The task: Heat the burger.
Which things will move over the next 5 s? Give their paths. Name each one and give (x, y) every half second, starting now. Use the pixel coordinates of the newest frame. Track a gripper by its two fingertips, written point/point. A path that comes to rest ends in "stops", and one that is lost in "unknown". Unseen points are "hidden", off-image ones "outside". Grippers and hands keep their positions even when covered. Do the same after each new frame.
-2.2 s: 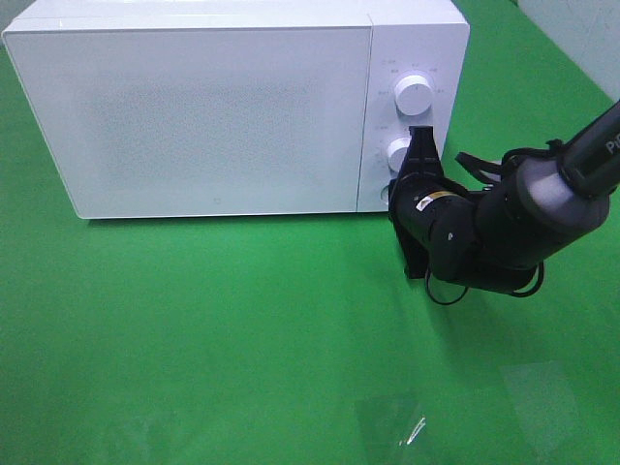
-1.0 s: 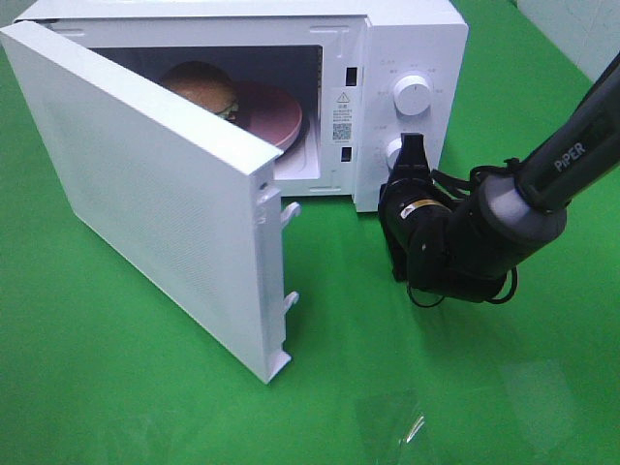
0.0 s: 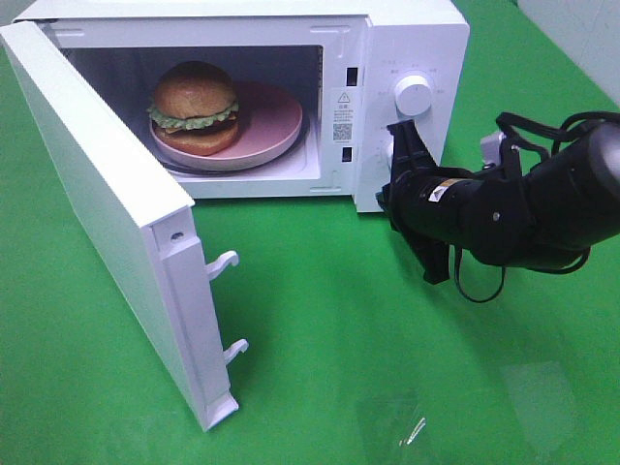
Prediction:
right gripper: (379, 195)/(381, 202) (371, 182)/(380, 203) (383, 183)/(384, 221) (409, 194)/(390, 249) (418, 142)/(412, 213) (404, 147)/(405, 223) (353, 136)/(357, 209) (300, 121)/(306, 191) (268, 122)/(275, 192) (249, 121)/(255, 190) (234, 121)/(237, 188)

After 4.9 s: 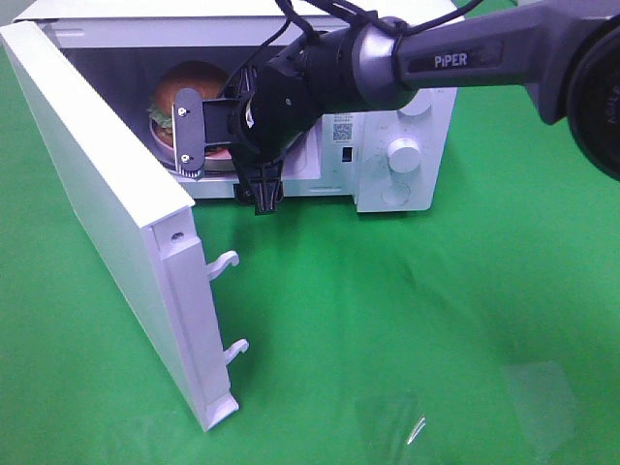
pink plate: (227, 126) (227, 126) (225, 125) (230, 131) (235, 137) (240, 143) (237, 158) (236, 175) (251, 187) (276, 200) (314, 222)
burger with lettuce: (194, 108) (194, 108) (191, 107) (196, 113) (202, 119) (207, 125) (200, 141) (198, 161) (212, 175) (236, 188) (273, 207)
right gripper: (234, 119)/(238, 187) (232, 131)/(233, 194) (232, 151)/(231, 171) (240, 151)/(239, 170) (247, 150)/(247, 169) (254, 150)/(255, 168) (249, 137)/(251, 157) (243, 125)/(249, 147) (263, 137)/(269, 159) (296, 153)/(303, 175) (347, 177)/(353, 200)

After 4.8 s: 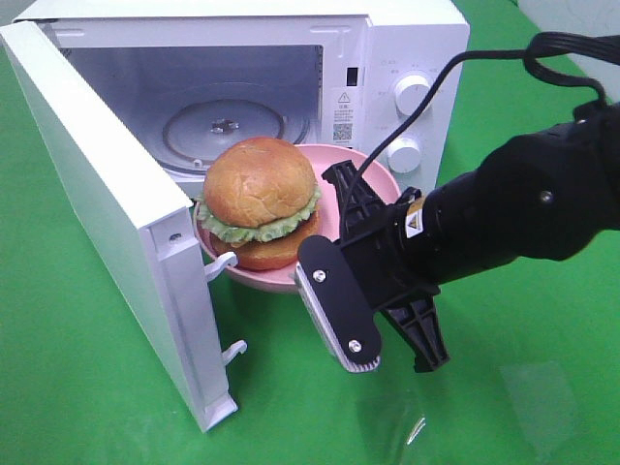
pink plate: (298, 217) (336, 229) (425, 232) (514, 235) (567, 237) hidden hidden hidden hidden hidden hidden
burger with lettuce: (259, 203) (295, 212) (386, 210) (477, 207) (531, 205) hidden hidden hidden hidden hidden hidden
right gripper: (326, 172)/(332, 194) (379, 185)/(385, 208) outside outside outside outside outside outside outside outside outside

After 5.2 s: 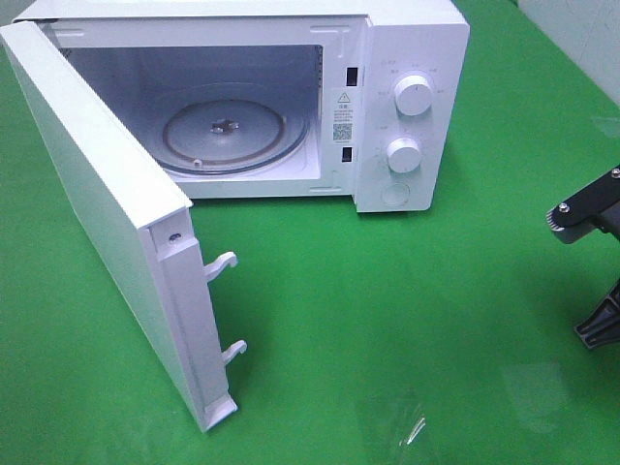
right gripper: outside (618, 291)/(618, 310) (617, 289)/(617, 309) (613, 284)/(613, 303) (615, 280)/(615, 299) (616, 287)/(616, 307) (611, 283)/(607, 314) (606, 269)/(599, 318) (610, 262)/(612, 320) outside outside

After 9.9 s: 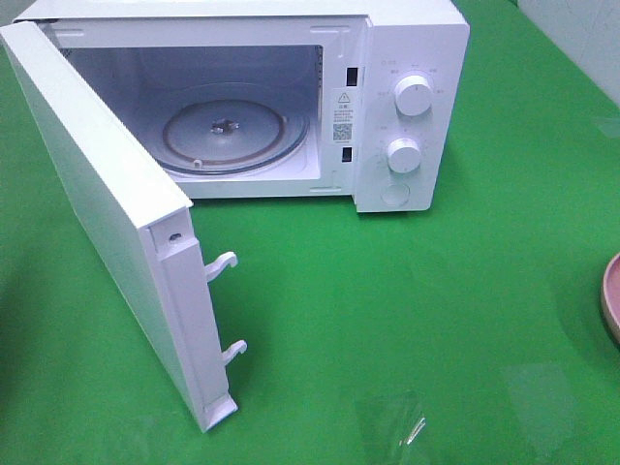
white microwave door: (114, 203) (114, 203) (114, 203) (137, 191) (165, 175) (185, 152) (198, 129) (199, 125) stops
left gripper: outside outside (30, 145)/(37, 190) (59, 141)/(66, 185) (95, 136)/(103, 178) (136, 125)/(148, 164) (181, 111)/(197, 145) (226, 101)/(248, 133) (278, 99)/(302, 132) (307, 95)/(334, 126) (318, 96)/(347, 124)

